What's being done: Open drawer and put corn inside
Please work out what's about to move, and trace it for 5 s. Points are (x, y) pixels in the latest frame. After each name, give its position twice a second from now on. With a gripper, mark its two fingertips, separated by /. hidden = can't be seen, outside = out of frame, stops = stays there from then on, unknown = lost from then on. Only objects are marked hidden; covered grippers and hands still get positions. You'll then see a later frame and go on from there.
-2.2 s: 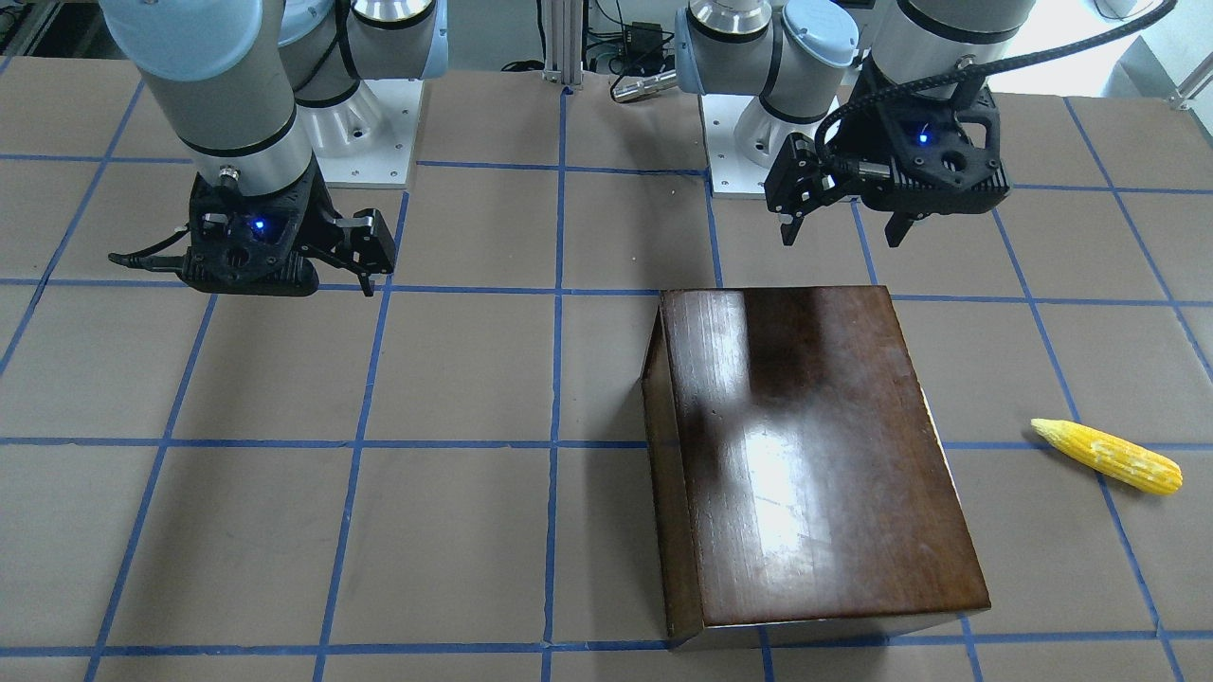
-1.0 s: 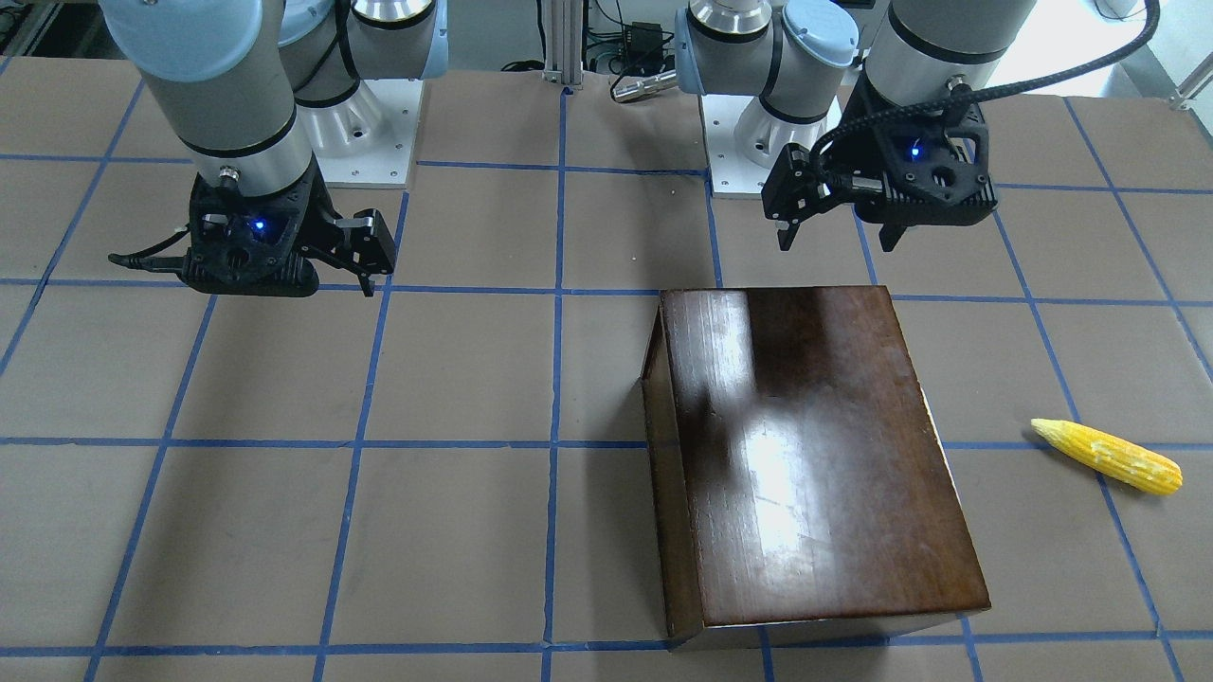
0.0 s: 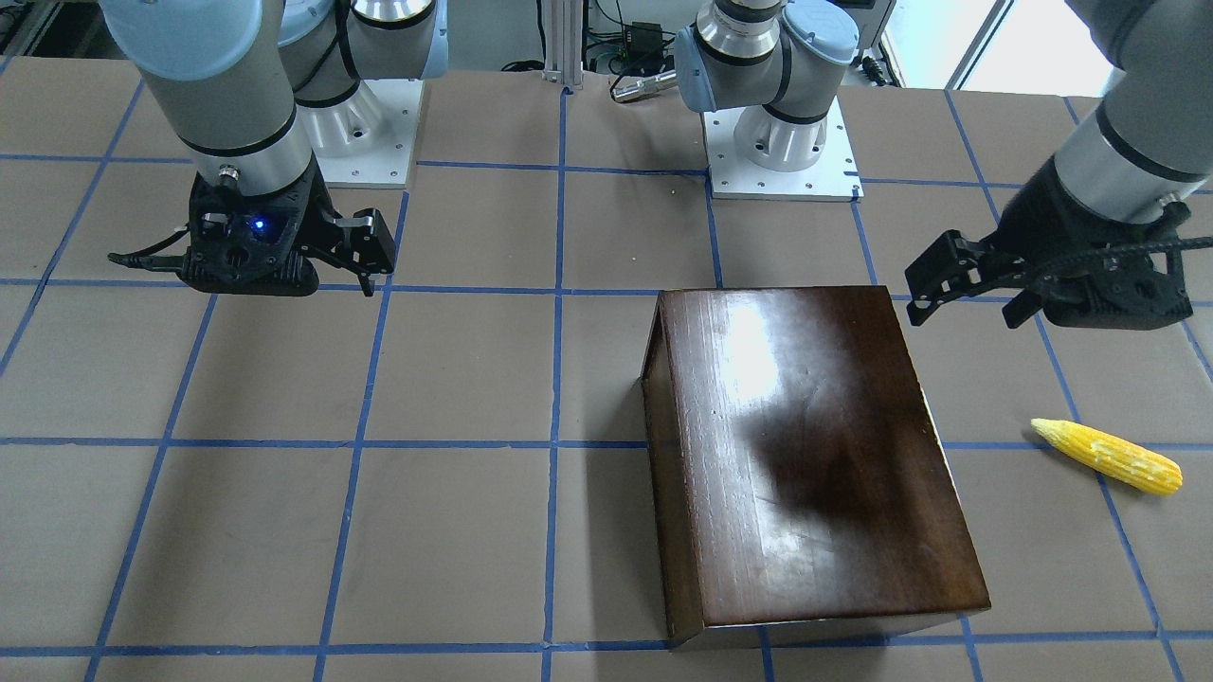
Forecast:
robot's left gripper: (997, 321)/(909, 319) (1056, 374)/(975, 364) (1048, 422)/(979, 412) (1020, 436)/(959, 426) (995, 442)/(938, 432) (982, 448)/(928, 438) (975, 455)/(922, 446) (965, 461)/(914, 451) (966, 465)/(916, 456) (976, 468)/(923, 459) (998, 465)/(944, 458)

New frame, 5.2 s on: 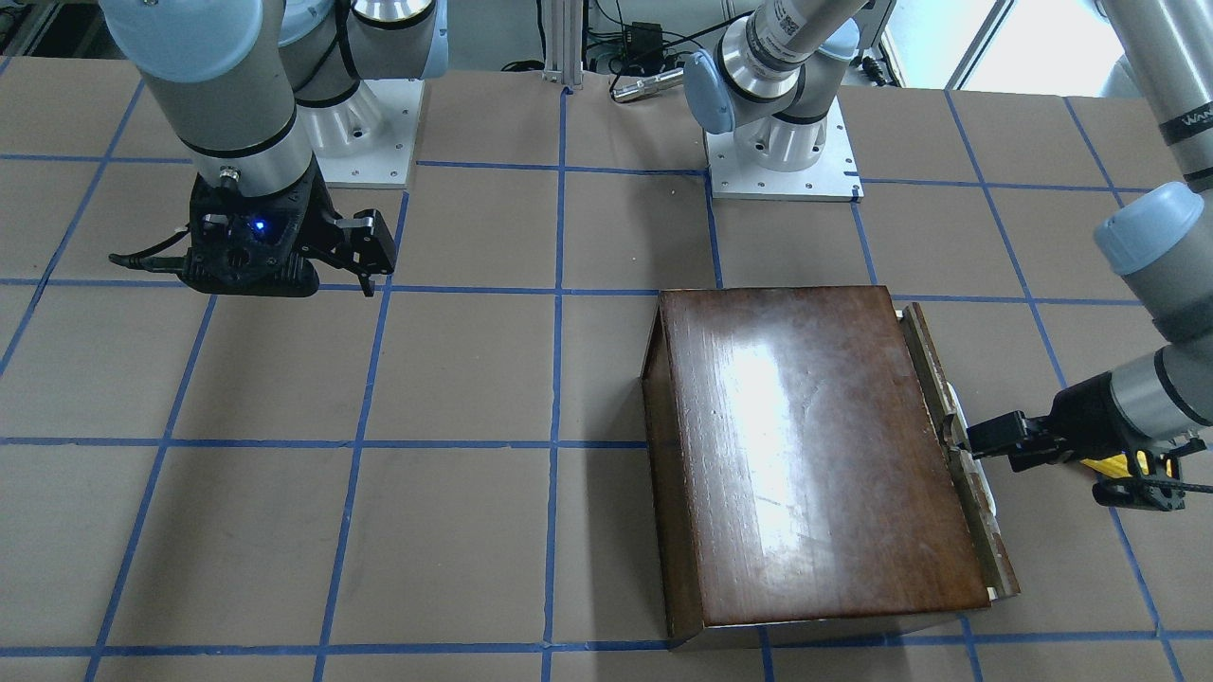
wooden drawer: (866, 455) (885, 454) (904, 453) (917, 452) (929, 452) (942, 451) stops
robot's left gripper: (1005, 464)/(951, 458) (1027, 461)/(972, 457) (1049, 458)/(990, 456) (1061, 454)/(1000, 453) (1065, 453)/(1004, 452) (1084, 447)/(1025, 449) (1089, 445)/(1030, 446) (1104, 439)/(1043, 440) (1149, 419)/(1082, 412) (1185, 424)/(1117, 417) (1166, 446)/(1102, 445)

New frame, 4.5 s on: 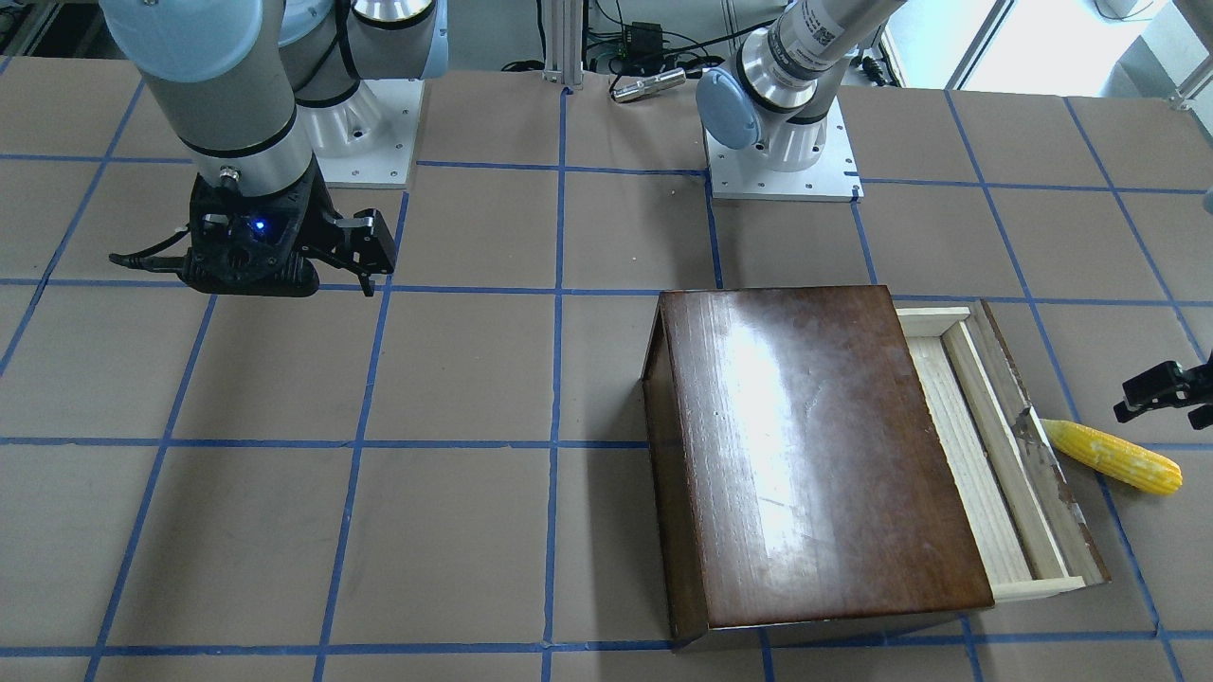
yellow corn cob: (1109, 457) (1109, 457) (1109, 457) (1109, 457) (1109, 456) (1110, 455) (1112, 455) (1118, 455) (1123, 455) (1158, 443) (1134, 423)
robot's left gripper: (1185, 423)/(1117, 416) (1168, 446)/(1103, 444) (1144, 450)/(1083, 449) (1150, 446)/(1092, 451) (1150, 446)/(1095, 456) (1141, 447)/(1088, 459) (1135, 453)/(1084, 464) (1123, 462)/(1098, 467) (1132, 462)/(1114, 466) (1177, 458)/(1158, 460) (1205, 446)/(1184, 445)

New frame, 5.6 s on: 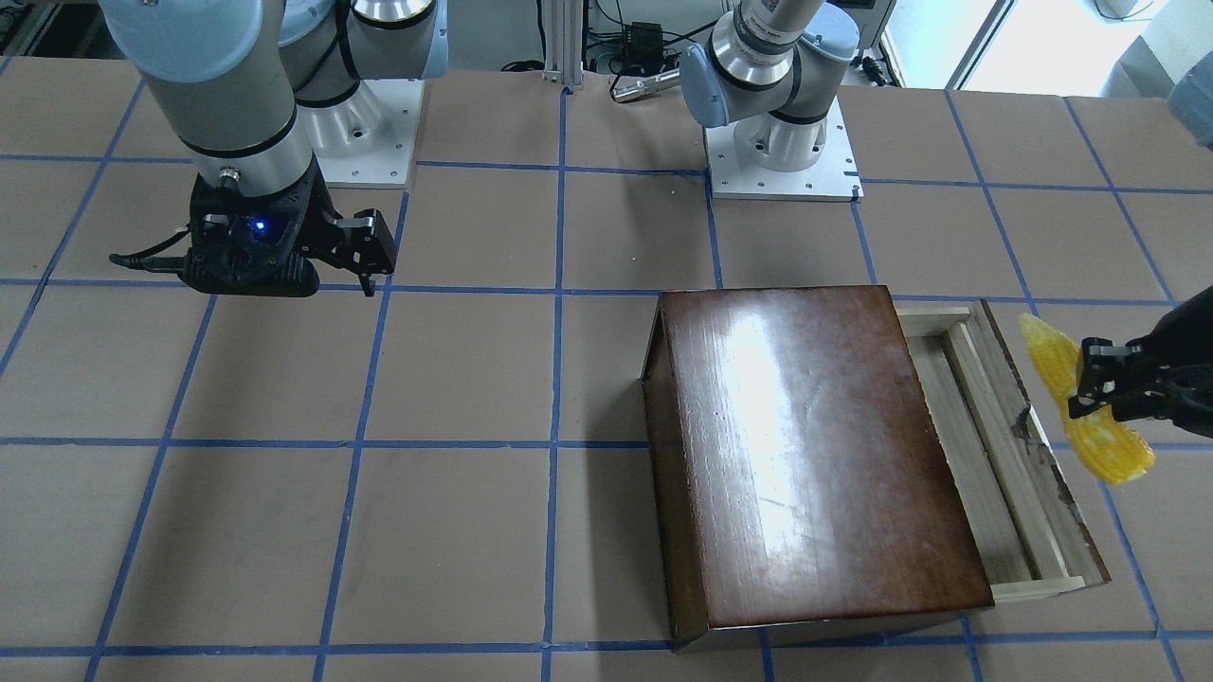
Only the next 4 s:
yellow corn cob: (1084, 400) (1056, 405) (1028, 409) (998, 411) (974, 413) stops
robot's left gripper: (1096, 420)/(1073, 414) (1048, 413)/(1026, 402) (1033, 433)/(1011, 423) (1020, 441)/(998, 430) (1053, 451)/(980, 417) (1073, 440)/(987, 402) (1021, 396)/(925, 370) (922, 299)/(823, 296) (878, 261)/(781, 262)

